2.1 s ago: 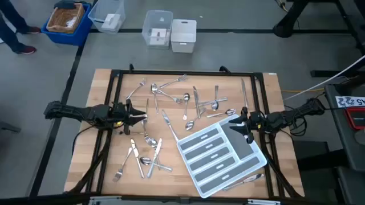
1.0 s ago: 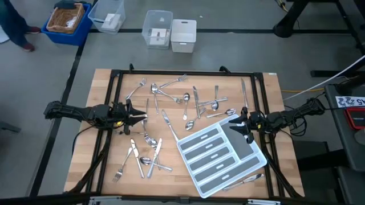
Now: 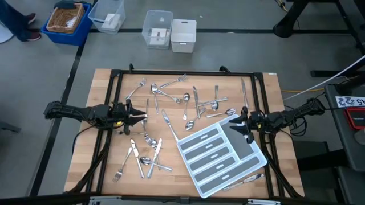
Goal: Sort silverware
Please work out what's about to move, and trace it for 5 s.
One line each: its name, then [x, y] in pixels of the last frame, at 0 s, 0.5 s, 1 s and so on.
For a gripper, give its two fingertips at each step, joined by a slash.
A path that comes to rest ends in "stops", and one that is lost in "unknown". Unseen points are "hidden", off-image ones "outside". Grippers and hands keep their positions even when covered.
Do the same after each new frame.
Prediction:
robot's left gripper: [146, 114]/[146, 118] [145, 109]/[144, 112] [139, 95]/[139, 98] [148, 77]/[151, 79] [142, 82]/[145, 83] [134, 86]/[137, 88] [133, 86]/[135, 87] [135, 85]/[138, 87] [138, 85]/[140, 87] [138, 84]/[141, 85] [133, 89]/[136, 91]
robot's right gripper: [229, 127]/[229, 121] [231, 119]/[231, 114] [235, 107]/[235, 104] [239, 101]/[240, 98] [252, 86]/[254, 84] [254, 84]/[256, 83] [252, 86]/[255, 84] [251, 87]/[254, 85] [251, 87]/[254, 85] [250, 89]/[252, 86] [249, 90]/[251, 87]

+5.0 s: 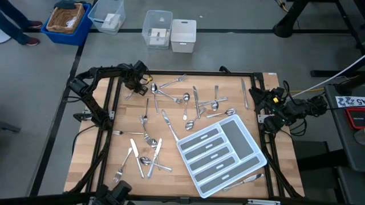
silver fork: [136, 89] [137, 90] [147, 97] [163, 108] [179, 120] [190, 132] [193, 139] [194, 140] [195, 140] [195, 139] [193, 136]
robot's left gripper: [133, 89]/[136, 91] [136, 90]/[137, 91] [138, 92]/[138, 92] [151, 93]/[151, 93] [182, 113]/[182, 113] [194, 136]/[194, 137] [194, 139]/[194, 140] [194, 138]/[194, 141] [197, 138]/[198, 141] [198, 141]/[198, 143] [197, 142]/[198, 145]
robot's right gripper: [249, 90]/[251, 87] [248, 90]/[251, 88] [247, 92]/[249, 89] [244, 100]/[245, 95] [239, 116]/[238, 109] [236, 153]/[233, 147] [244, 180]/[241, 175] [248, 187]/[246, 181] [244, 187]/[242, 181] [241, 186]/[239, 180] [242, 185]/[241, 179]

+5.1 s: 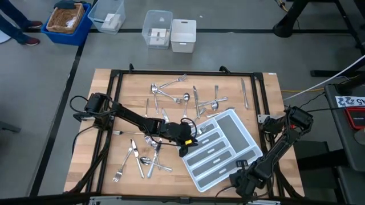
silver table knife: [244, 182] [244, 182] [244, 182] [244, 182] [243, 183] [243, 186] [242, 187] [240, 186] [235, 181] [218, 162] [202, 147]
robot's left gripper: [197, 142]/[198, 145] [197, 142]/[198, 145] [197, 142]/[198, 145] [197, 142]/[198, 145] [198, 142]/[198, 145] [198, 142]/[198, 145] [198, 142]/[198, 145] [198, 142]/[198, 145] [200, 142]/[200, 144] [192, 134]/[192, 137] [173, 129]/[173, 132]
robot's right gripper: [242, 187]/[240, 181] [240, 187]/[239, 180] [241, 187]/[240, 181] [241, 184]/[240, 182] [242, 185]/[241, 184] [241, 188]/[241, 186] [240, 189]/[239, 187] [240, 190]/[240, 188] [234, 182]/[233, 180] [219, 158]/[218, 157] [202, 143]/[201, 141]

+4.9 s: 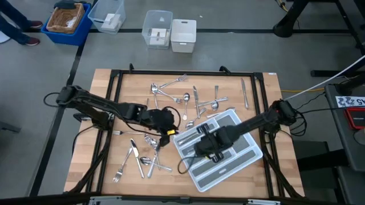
silver spoon: [155, 97] [155, 97] [155, 97] [155, 97] [155, 97] [155, 97] [155, 97] [155, 97] [155, 97] [159, 95] [174, 100]
robot's left gripper: [177, 130]/[178, 133] [162, 128]/[163, 131] [161, 126]/[162, 128] [153, 123]/[155, 125] [153, 117]/[156, 118] [154, 98]/[156, 99] [153, 94]/[156, 95] [153, 95]/[156, 95] [154, 96]/[155, 96] [157, 96]/[157, 96] [184, 104]/[184, 104]
robot's right gripper: [204, 144]/[203, 143] [201, 144]/[200, 142] [202, 145]/[201, 143] [201, 145]/[200, 143] [202, 143]/[200, 139] [209, 127]/[207, 123] [216, 103]/[216, 98] [217, 98]/[217, 93] [217, 98]/[217, 93] [233, 92]/[235, 88] [246, 80]/[250, 77]

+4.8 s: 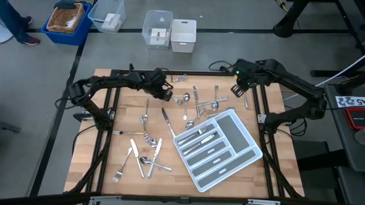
silver spoon: [166, 91] [185, 114] [194, 134] [201, 146] [203, 150] stops
robot's left gripper: [168, 99]/[168, 99] [194, 118]/[194, 118] [198, 138]/[198, 138] [207, 149]/[207, 149] [206, 153]/[206, 154] [204, 152]/[204, 155] [204, 154]/[205, 157] [205, 153]/[205, 156] [205, 153]/[205, 156] [204, 155]/[205, 157] [204, 150]/[204, 153]
robot's right gripper: [242, 84]/[246, 81] [250, 75]/[255, 74] [245, 78]/[250, 76] [251, 100]/[255, 98] [252, 107]/[256, 106] [245, 100]/[250, 99] [243, 96]/[248, 96] [243, 96]/[247, 96] [243, 98]/[245, 98] [243, 100]/[244, 100] [240, 99]/[241, 100]

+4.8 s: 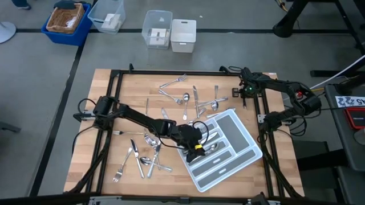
silver table knife: [243, 93] [242, 94] [241, 95] [242, 97] [237, 97] [224, 100] [214, 123] [205, 142] [202, 144] [199, 145] [198, 146]
robot's left gripper: [204, 152]/[205, 155] [204, 148]/[204, 151] [203, 145]/[203, 147] [200, 134]/[200, 137] [198, 127]/[199, 129] [194, 125]/[195, 128] [191, 126]/[192, 128] [191, 126]/[192, 128] [190, 122]/[190, 125] [191, 124]/[191, 126] [195, 126]/[195, 129]
robot's right gripper: [242, 100]/[243, 100] [239, 99]/[240, 99] [240, 98]/[241, 98] [244, 100]/[245, 101] [237, 99]/[238, 100] [222, 102]/[223, 102] [216, 122]/[216, 122] [206, 140]/[205, 141] [198, 146]/[198, 146] [199, 143]/[199, 144] [193, 145]/[194, 145]

